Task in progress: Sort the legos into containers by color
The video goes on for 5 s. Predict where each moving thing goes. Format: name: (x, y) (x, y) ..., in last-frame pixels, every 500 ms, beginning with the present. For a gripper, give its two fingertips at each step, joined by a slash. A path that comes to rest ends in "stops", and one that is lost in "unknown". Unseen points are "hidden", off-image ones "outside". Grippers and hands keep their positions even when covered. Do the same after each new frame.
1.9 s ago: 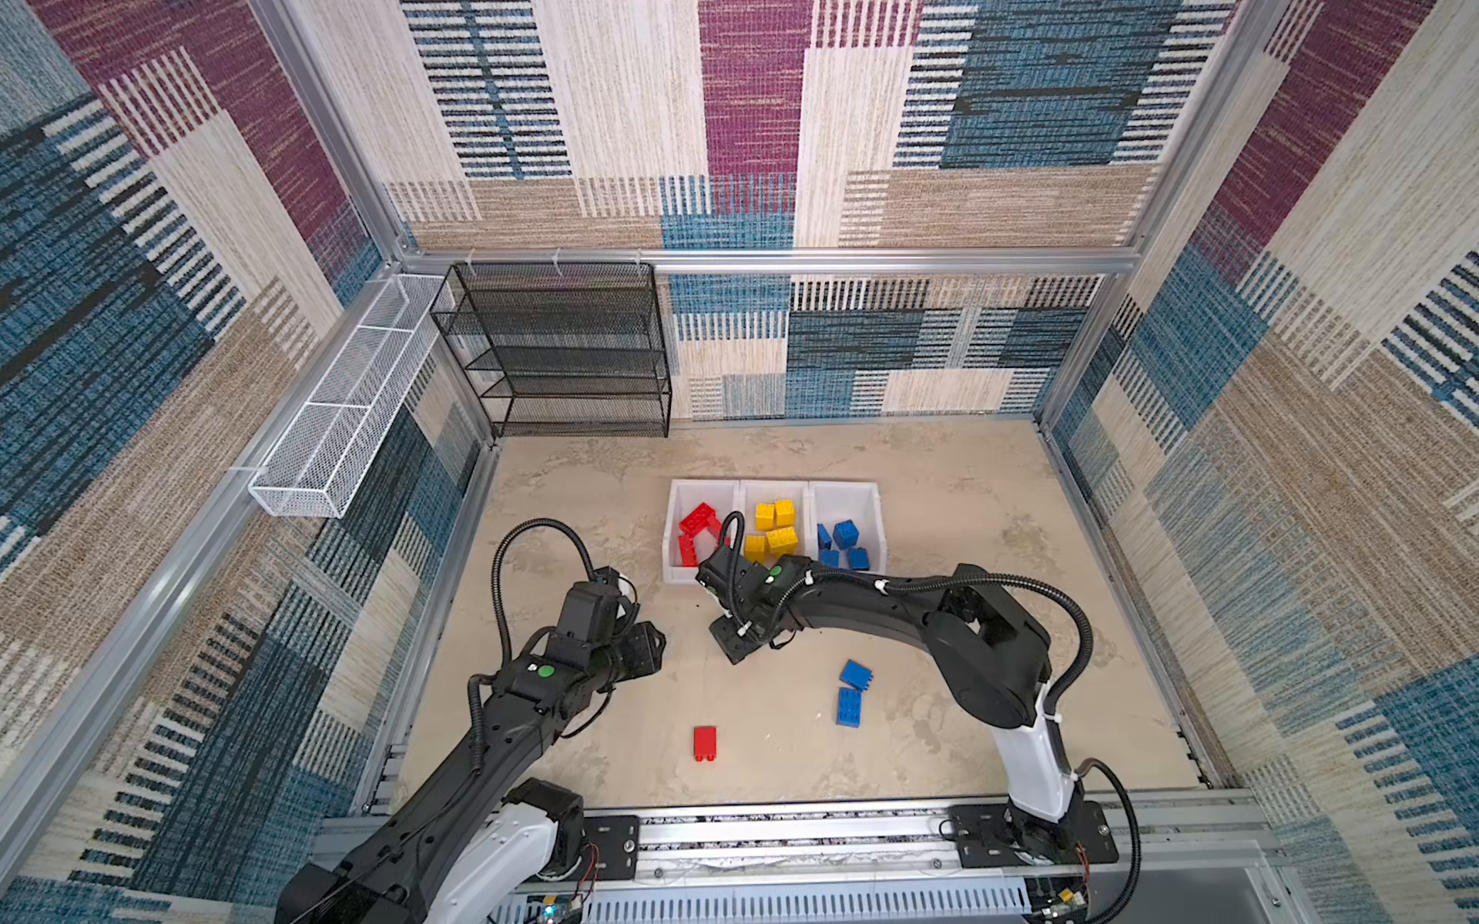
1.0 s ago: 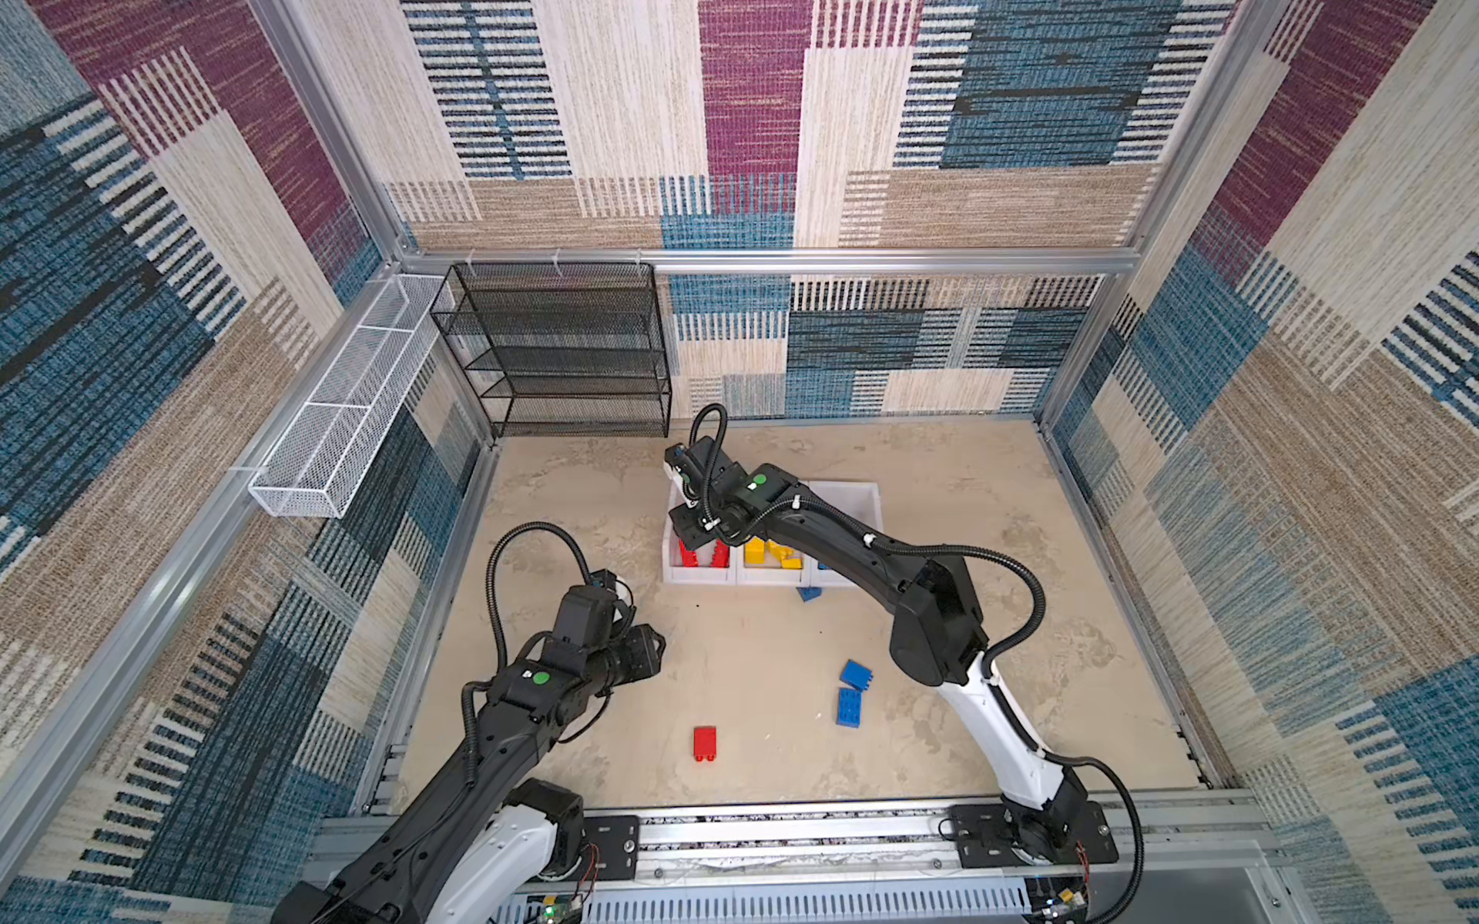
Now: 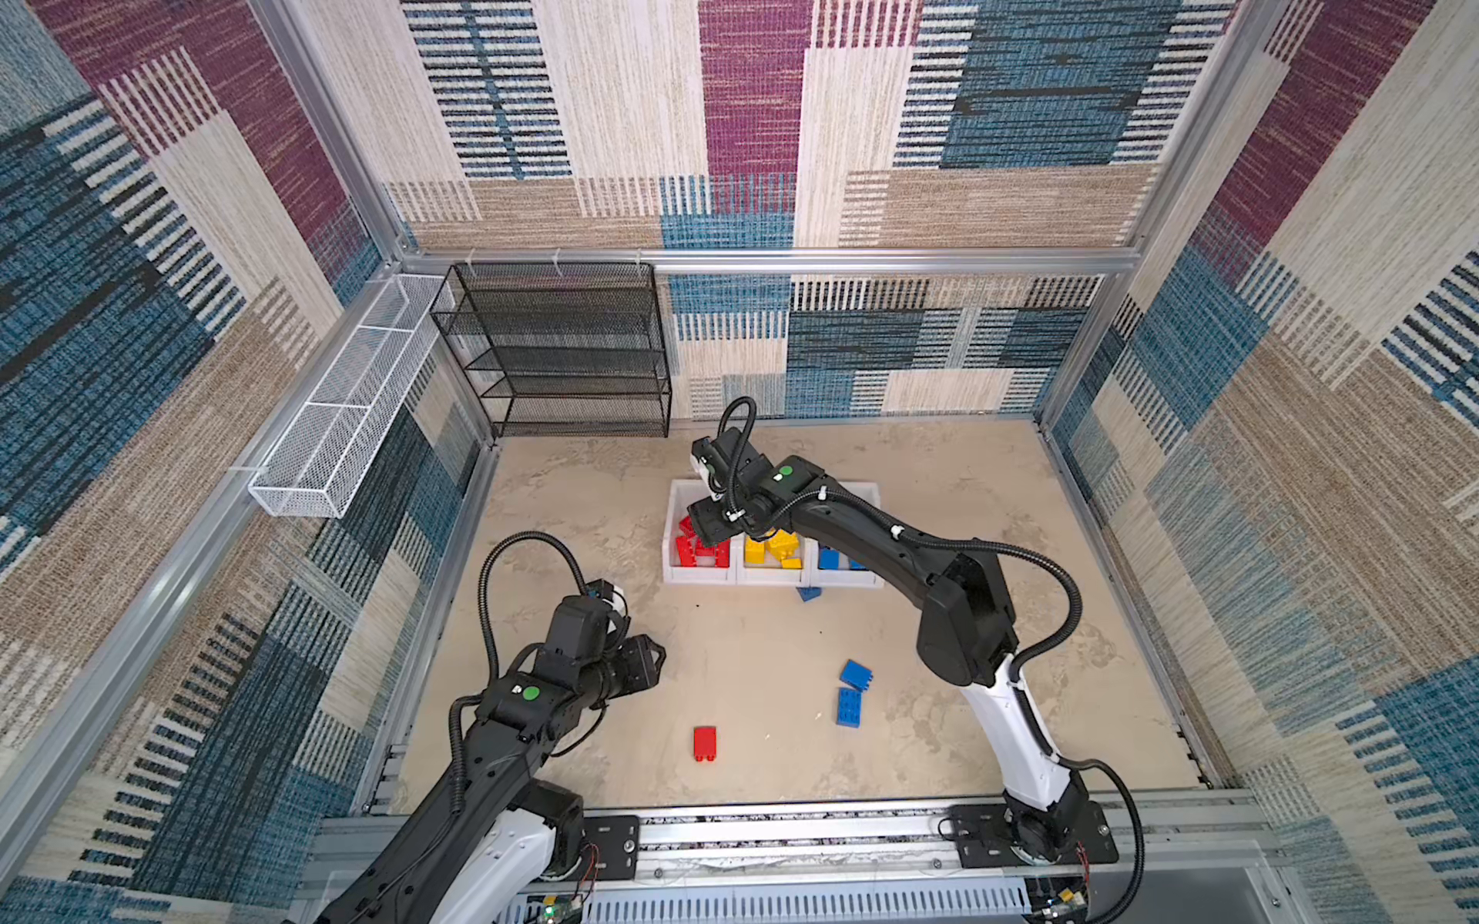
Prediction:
red lego brick: (705, 742) (705, 742) hidden hidden hidden hidden hidden hidden (705, 531) stops
robot's left gripper: (640, 660)/(664, 653) (684, 699)/(709, 699) (684, 734)/(714, 739) (689, 739)/(719, 743) (701, 740)/(719, 743) (722, 651)/(739, 655) (691, 529)/(707, 530) (685, 527)/(711, 529) (668, 549)/(695, 551) (658, 606)/(685, 604) (657, 634)/(684, 630)
robot's right gripper: (694, 527)/(729, 512) (757, 565)/(795, 554) (809, 599)/(849, 593) (811, 605)/(850, 601) (812, 608)/(852, 604) (815, 604)/(853, 600) (826, 617)/(864, 615) (835, 635)/(874, 635) (843, 653)/(883, 660) (835, 669)/(876, 677) (838, 674)/(874, 682)

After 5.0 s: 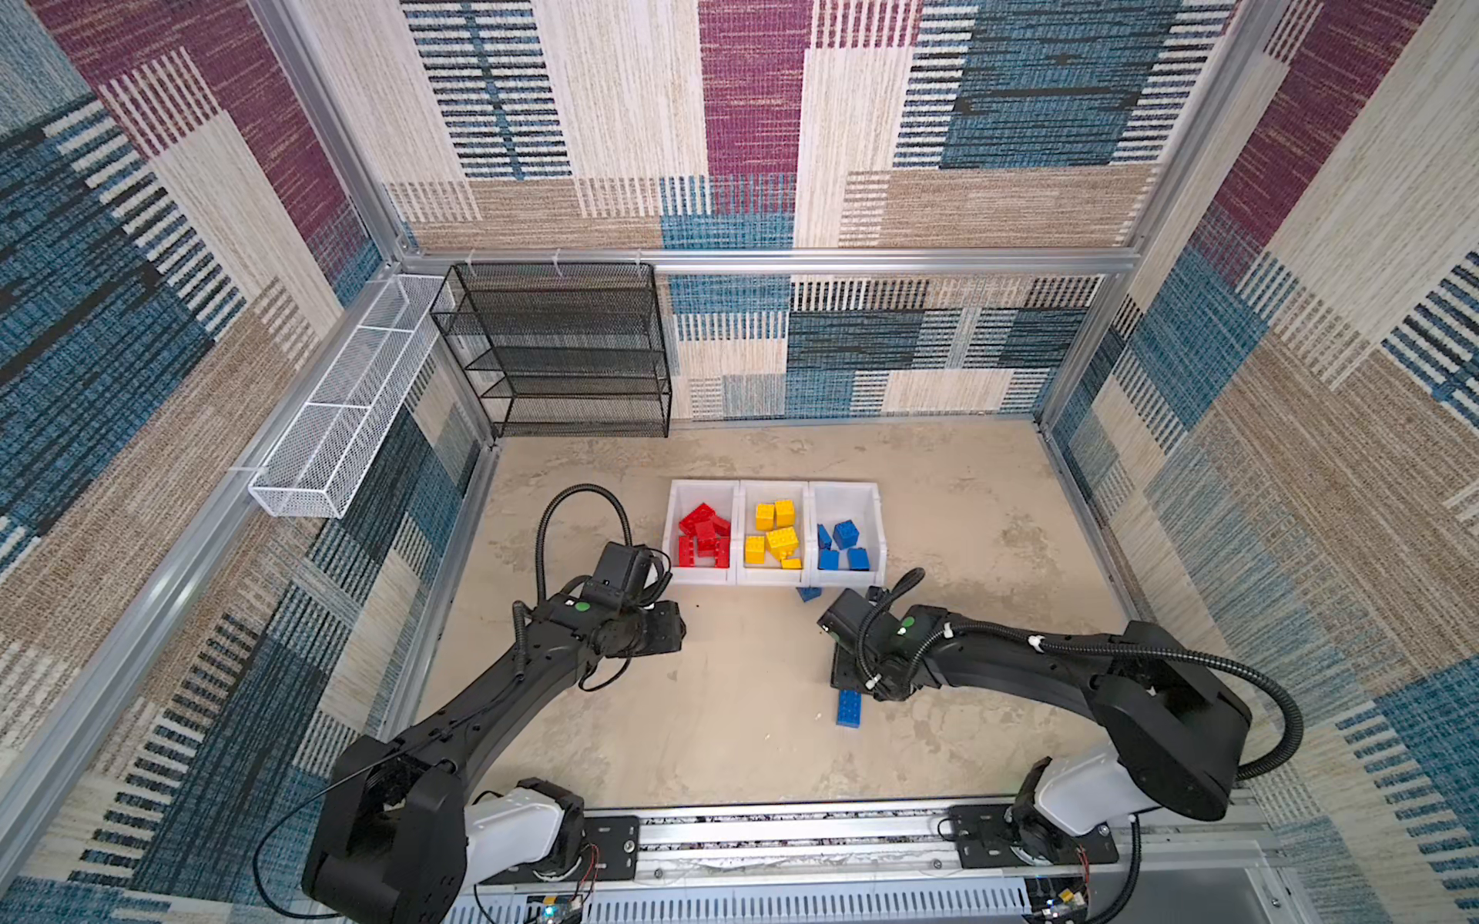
robot's left gripper: (657, 634)/(684, 630) (656, 641)/(684, 637) (655, 646)/(682, 641) (653, 651)/(681, 646) (653, 654)/(680, 648) stops
robot's right gripper: (838, 674)/(874, 682) (840, 670)/(869, 676) (831, 549)/(858, 554) (824, 504)/(856, 505) (837, 521)/(876, 524) (836, 603)/(876, 604) (831, 702)/(873, 704) (833, 711)/(857, 713) (825, 655)/(845, 656) (828, 513)/(846, 514) (823, 507)/(860, 509)

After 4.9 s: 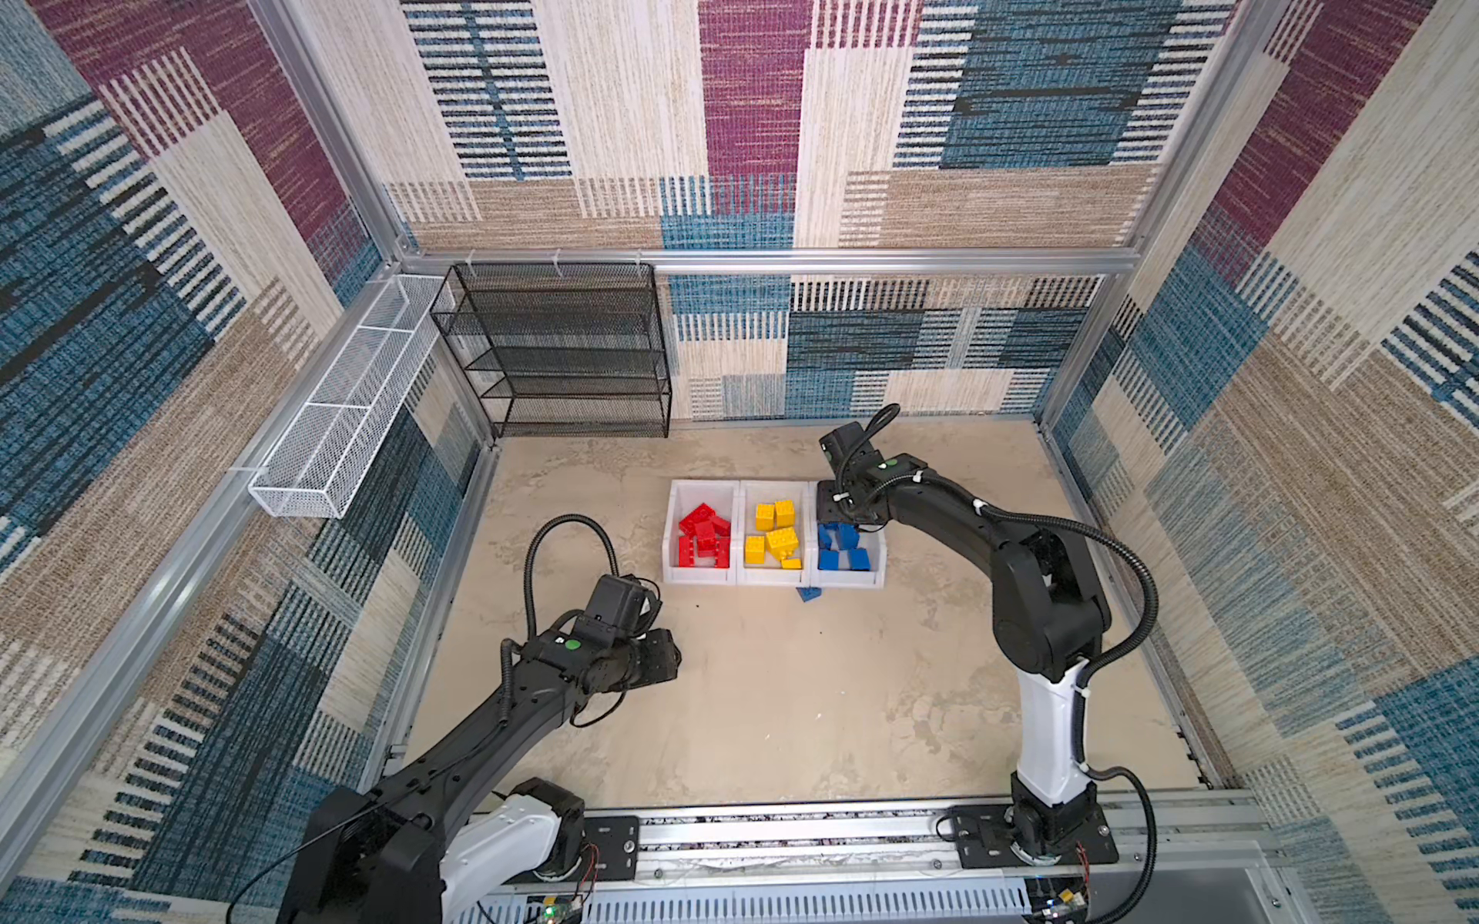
small blue lego brick: (809, 594) (809, 594) hidden hidden hidden hidden hidden hidden (843, 543) stops
robot's left gripper: (652, 665)/(680, 658) (654, 659)/(681, 652) (653, 661)/(680, 653) (650, 663)/(678, 656) (650, 663)/(677, 656) (647, 666)/(675, 659) (646, 668)/(674, 661) (640, 662)/(669, 655) (579, 584)/(643, 577) (547, 578)/(604, 570) (563, 557)/(617, 555)
robot's right gripper: (823, 507)/(859, 509) (819, 538)/(858, 538) (804, 620)/(842, 617) (787, 614)/(825, 610) (793, 592)/(824, 588) (806, 597)/(823, 594) (836, 546)/(854, 545) (824, 525)/(864, 523) (870, 511)/(921, 512) (936, 534)/(997, 540) (957, 548)/(1018, 554)

